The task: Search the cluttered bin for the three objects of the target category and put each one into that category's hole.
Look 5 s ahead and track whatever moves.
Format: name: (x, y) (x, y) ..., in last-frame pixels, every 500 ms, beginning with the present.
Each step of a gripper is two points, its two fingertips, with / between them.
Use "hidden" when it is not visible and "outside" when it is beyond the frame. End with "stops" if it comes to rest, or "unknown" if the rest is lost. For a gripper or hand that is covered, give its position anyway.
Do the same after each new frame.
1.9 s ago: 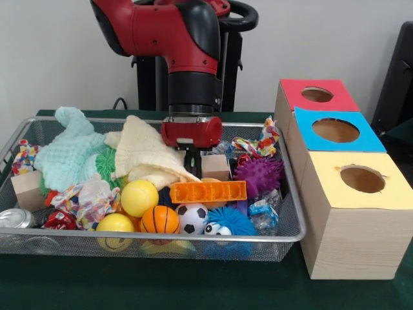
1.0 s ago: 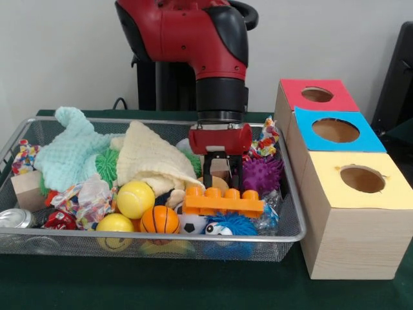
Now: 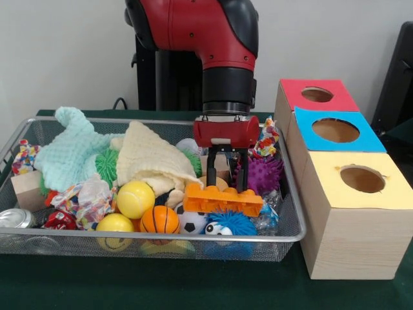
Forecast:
purple spiky toy: (259, 176) (259, 176) (259, 176) (259, 176) (258, 177) (257, 179) (256, 183) (254, 182) (254, 184) (253, 184) (249, 181)
crumpled polka-dot paper: (259, 140) (259, 140) (259, 140) (259, 141) (259, 143) (259, 145) (259, 147) (259, 152) (259, 152) (258, 152) (257, 149)
gripper: (235, 188)/(212, 187) (230, 184)/(208, 180) (228, 171)/(209, 166) (244, 165)/(226, 161) (264, 163)/(246, 159) (266, 166)/(248, 163) (262, 178)/(244, 174) (258, 176)/(258, 176) (254, 180)/(254, 180) (259, 177)/(259, 177) (241, 170)/(241, 170)

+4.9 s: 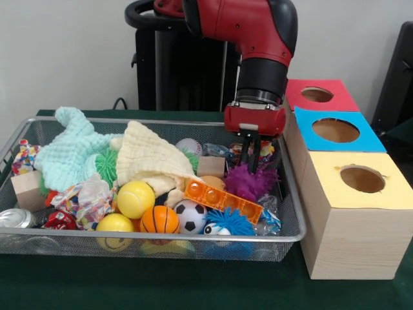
purple spiky toy: (250, 181) (235, 172) (221, 169) (180, 165) (156, 154) (150, 155) (143, 156) (147, 161) (158, 169) (166, 172) (176, 181)
orange building block: (223, 202) (221, 201) (214, 204) (202, 245) (205, 302) stops
cream knitted cloth: (150, 161) (150, 161) (149, 160) (143, 162) (142, 163) (142, 163) (144, 163) stops
yellow tennis ball: (136, 200) (136, 200) (136, 200) (131, 197) (128, 196) (128, 196) (126, 196) (126, 197) (128, 197) stops
gripper: (244, 170)/(244, 170) (219, 164)/(219, 164) (203, 158)/(203, 158) (174, 141)/(174, 141) (159, 134)/(159, 134) (152, 134)/(152, 134) (143, 134)/(143, 134) (145, 139)/(145, 139) (159, 156)/(159, 156) (175, 160)/(160, 151) (190, 155)/(173, 146)

